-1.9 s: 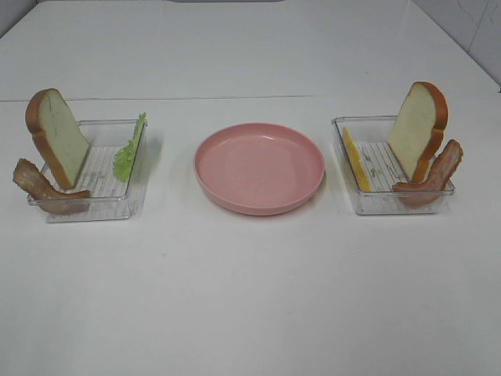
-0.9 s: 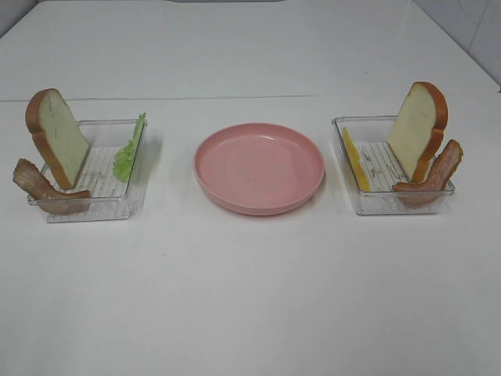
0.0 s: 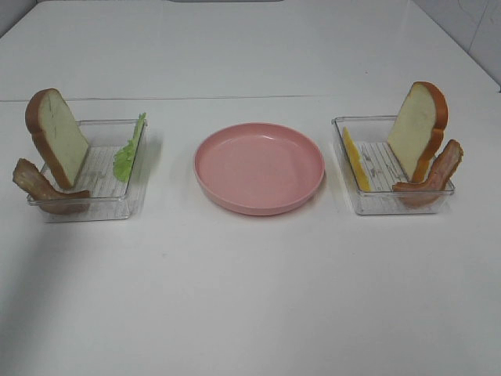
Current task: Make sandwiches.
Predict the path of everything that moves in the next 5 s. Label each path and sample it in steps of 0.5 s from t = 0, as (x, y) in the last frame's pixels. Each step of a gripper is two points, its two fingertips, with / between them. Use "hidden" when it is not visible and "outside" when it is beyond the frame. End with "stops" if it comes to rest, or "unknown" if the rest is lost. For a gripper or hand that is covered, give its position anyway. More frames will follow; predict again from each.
slice of white bread: (57, 138) (57, 138) (57, 138) (57, 138) (59, 140) (60, 131) (57, 79) (55, 27) (192, 43) (262, 118) (270, 159)
left gripper: outside (0, 63)/(29, 72) (9, 107)/(70, 117) (22, 128)/(84, 138) (33, 131)/(76, 140) (42, 120)/(66, 127) (40, 64)/(61, 70) (38, 8)/(56, 13) (174, 27)/(195, 31) (249, 110)/(266, 114) (256, 150)/(273, 154)

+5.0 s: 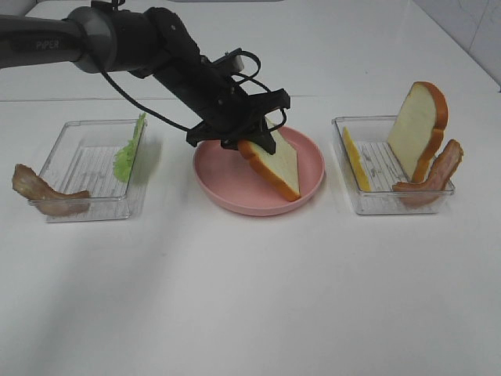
slice of white bread: (270, 159) (270, 161) (258, 168) (254, 171) stops
green lettuce leaf: (129, 150) (129, 150) (129, 150) (129, 150) (129, 150) (129, 150) (129, 150) (129, 150) (129, 150) (129, 123) (189, 119)
left gripper: (256, 150)/(273, 154) (256, 152)/(274, 155) (218, 170)/(287, 162) (203, 124)/(265, 126) (143, 99)/(210, 103) (95, 86)/(165, 92) (99, 121)/(164, 124) (116, 136)/(149, 137) (128, 137)/(137, 139) (124, 113)/(129, 114) (183, 109)/(188, 109)

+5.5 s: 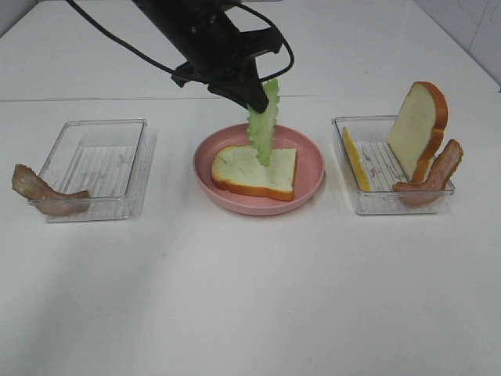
green lettuce leaf: (263, 121) (277, 140) (276, 150) (258, 152) (248, 161) stops
left gripper: (258, 111)/(264, 110) (271, 129)/(277, 127) (265, 140)/(270, 137) (242, 142)/(247, 139) (212, 143)/(258, 139) (164, 94)/(226, 92) (48, 69)/(124, 81) (5, 136)/(42, 140) (0, 176)/(53, 177) (2, 195)/(63, 194) (16, 193)/(48, 193)

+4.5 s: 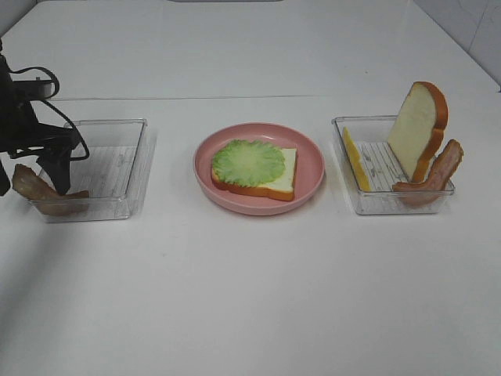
brown bacon strip: (46, 194) (46, 194) (47, 195) (33, 142) (141, 89) (238, 87) (283, 135) (273, 141) (264, 147) (255, 155) (252, 161)
left gripper: (2, 195)/(63, 194) (16, 193)/(48, 193) (27, 193)/(32, 193) (19, 137)/(24, 137) (130, 86)/(136, 85) (232, 86)/(239, 84) (279, 134)/(285, 131) (263, 139)/(269, 137) (247, 144)/(253, 142) (229, 145)/(251, 146) (182, 107)/(241, 118)

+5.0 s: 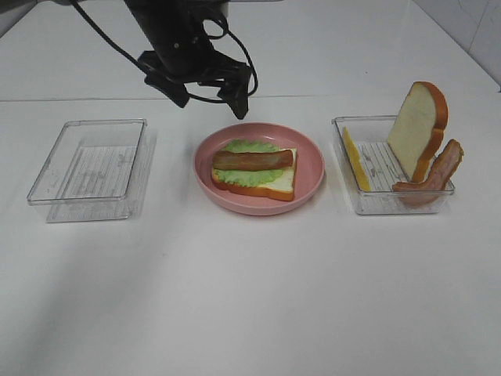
left gripper: (182, 107)/(241, 118) (41, 42)/(112, 52) outside outside outside outside outside outside outside outside outside
right gripper: outside outside outside outside outside outside outside outside outside (454, 112)/(499, 118) (435, 116)/(499, 122)

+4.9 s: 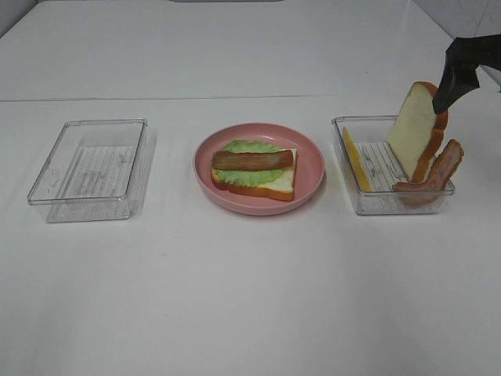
reddish bacon strip: (434, 179) (434, 179) (434, 179) (434, 179) (434, 179) (435, 180) (448, 161) (449, 104) (395, 56) (301, 94) (225, 125)
right gripper: (437, 113)/(499, 119) (429, 129)/(499, 136) (419, 151)/(491, 157) (421, 160)/(485, 165) (433, 160)/(474, 163) (445, 161)/(462, 162) (462, 141)/(467, 142) (461, 77)/(466, 78) (406, 24)/(411, 25) (304, 65)/(309, 67) (222, 98)/(227, 99)

